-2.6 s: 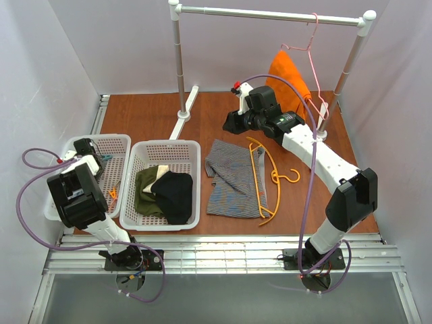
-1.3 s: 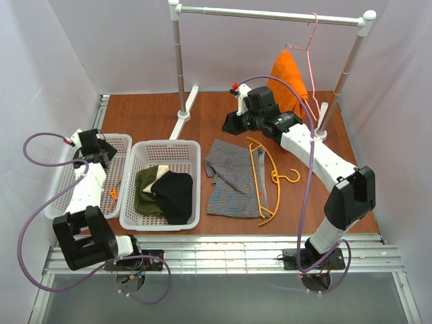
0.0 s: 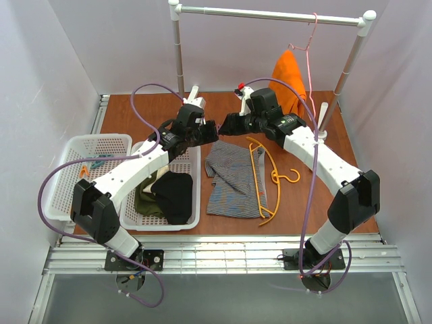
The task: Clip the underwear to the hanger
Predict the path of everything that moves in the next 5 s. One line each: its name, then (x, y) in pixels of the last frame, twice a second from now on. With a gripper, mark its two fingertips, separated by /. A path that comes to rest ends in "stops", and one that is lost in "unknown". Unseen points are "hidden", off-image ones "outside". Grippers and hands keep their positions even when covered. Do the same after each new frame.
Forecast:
purple clothespin: (219, 128) (219, 127) (220, 126) (220, 125) (220, 124) (225, 129) (227, 138) (223, 148) (221, 152) stops
left gripper: (218, 135)/(217, 130) (219, 134)/(218, 130) (219, 134)/(218, 129) (220, 134)/(219, 128) (220, 134)/(219, 127) (216, 132)/(220, 126) (209, 138)/(219, 129) (215, 143)/(224, 133) (216, 148)/(224, 140) (218, 150)/(223, 144) (220, 152)/(224, 147)
right gripper: (219, 132)/(228, 135) (219, 132)/(228, 135) (219, 132)/(228, 134) (219, 131)/(227, 134) (219, 129)/(226, 133) (224, 132)/(227, 135) (227, 141)/(230, 144) (223, 150)/(226, 153) stops

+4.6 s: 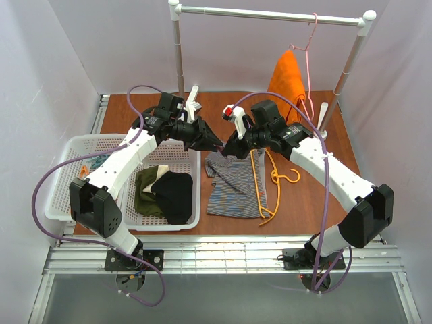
purple clothespin: (221, 151) (222, 152) (222, 153) (222, 155) (218, 144) (215, 122) (220, 114) (229, 117) (233, 117) stops
left gripper: (219, 151)/(223, 145) (221, 153)/(224, 148) (221, 153)/(224, 148) (221, 154)/(224, 150) (216, 144)/(219, 140) (211, 122)/(214, 118) (216, 114)/(218, 110) (225, 117)/(227, 112) (229, 117)/(232, 112) stops
right gripper: (221, 152)/(224, 156) (221, 153)/(225, 156) (221, 153)/(225, 157) (220, 155)/(228, 159) (225, 147)/(237, 153) (232, 127)/(243, 133) (235, 118)/(243, 124) (234, 116)/(241, 123) (234, 115)/(239, 122) stops

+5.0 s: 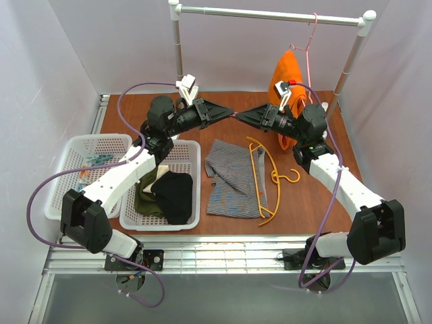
purple clothespin: (234, 115) (232, 117) (241, 124) (256, 144) (262, 162) (263, 170) (262, 169) (261, 165) (260, 162) stops
orange cloth: (288, 97) (288, 97) (287, 96) (286, 87) (287, 91) (288, 92) (288, 90) (288, 90) (288, 90) (288, 93) (287, 97)
pink hanger: (304, 67) (304, 67) (304, 67) (304, 65) (305, 66) (305, 67) (303, 67) (301, 68) (299, 69) (297, 67) (294, 65)
left gripper: (232, 115)/(234, 111) (229, 119)/(236, 110) (217, 120)/(226, 111) (224, 135)/(234, 129) (241, 145)/(249, 142) (247, 150)/(255, 147) (249, 153)/(257, 150) (250, 154)/(257, 151) (250, 155)/(258, 152) (251, 157)/(259, 154) (252, 158)/(260, 156)
right gripper: (235, 115)/(238, 119) (235, 117)/(237, 120) (244, 125)/(246, 128) (258, 144)/(259, 148) (263, 161)/(264, 164) (264, 168)/(265, 172) (263, 168)/(265, 171) (262, 164)/(264, 167) (261, 161)/(263, 163) stops

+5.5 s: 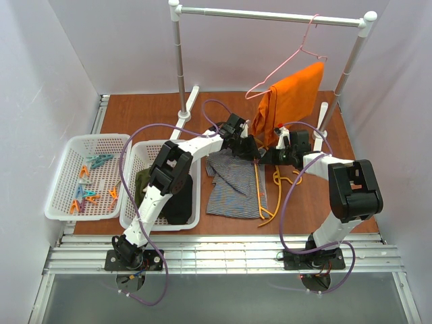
pink hanger: (292, 63) (294, 63) (294, 65) (297, 66) (300, 67) (301, 67) (300, 67) (297, 66) (295, 65) stops
left gripper: (253, 160)/(261, 157) (254, 162)/(263, 158) (244, 152)/(256, 147) (198, 133)/(210, 128) (119, 143)/(130, 136) (100, 165)/(109, 157) (92, 176)/(100, 168) (90, 178)/(98, 171) (88, 181)/(96, 174) (89, 181)/(95, 176) (92, 179)/(97, 175)
right gripper: (259, 160)/(260, 163) (259, 157)/(262, 163) (260, 153)/(265, 159) (271, 152)/(277, 158) (271, 153)/(277, 159) (267, 155)/(275, 160) stops

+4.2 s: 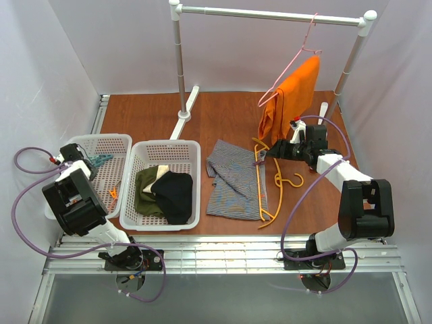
white clothespin: hidden hidden hidden hidden hidden hidden (239, 141) (243, 144) (243, 144) (243, 144) (246, 148)
left gripper: (88, 182)/(95, 176) (89, 181)/(95, 176) (98, 175)/(102, 171) (111, 166)/(115, 162) (145, 158)/(149, 154) (194, 152)/(196, 148) (234, 147)/(235, 144) (237, 151)/(239, 148) (237, 151)/(239, 147) (238, 151)/(240, 147) (233, 149)/(238, 144)
right gripper: (267, 153)/(275, 158) (266, 153)/(275, 158) (265, 152)/(275, 157) (264, 150)/(274, 155) (260, 144)/(269, 150) (254, 135)/(262, 142) (248, 129)/(255, 137) (242, 135)/(251, 142) (243, 136)/(250, 142) (243, 138)/(248, 142) (247, 142)/(250, 145)

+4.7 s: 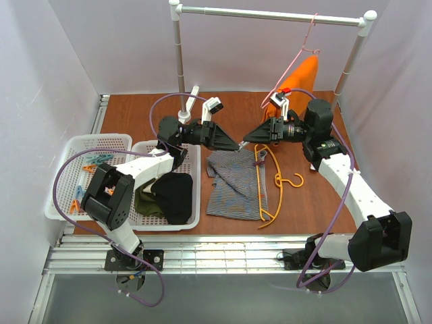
white clothespin: (243, 144) (248, 151) (254, 157) (262, 192) (269, 202) (270, 200) (269, 200) (268, 200) stops
left gripper: (238, 151)/(240, 146) (231, 148)/(237, 142) (223, 145)/(234, 138) (232, 179)/(251, 176) (244, 185)/(264, 183) (249, 190)/(269, 188) (252, 193)/(272, 190) (255, 195)/(275, 191) (256, 195)/(275, 191) (258, 195)/(277, 190) (259, 195)/(278, 191)
right gripper: (243, 138)/(246, 142) (250, 144)/(253, 147) (257, 149)/(259, 153) (264, 185)/(266, 189) (272, 195)/(274, 199) (273, 195)/(275, 198) (272, 195)/(274, 198) (270, 195)/(272, 198) stops

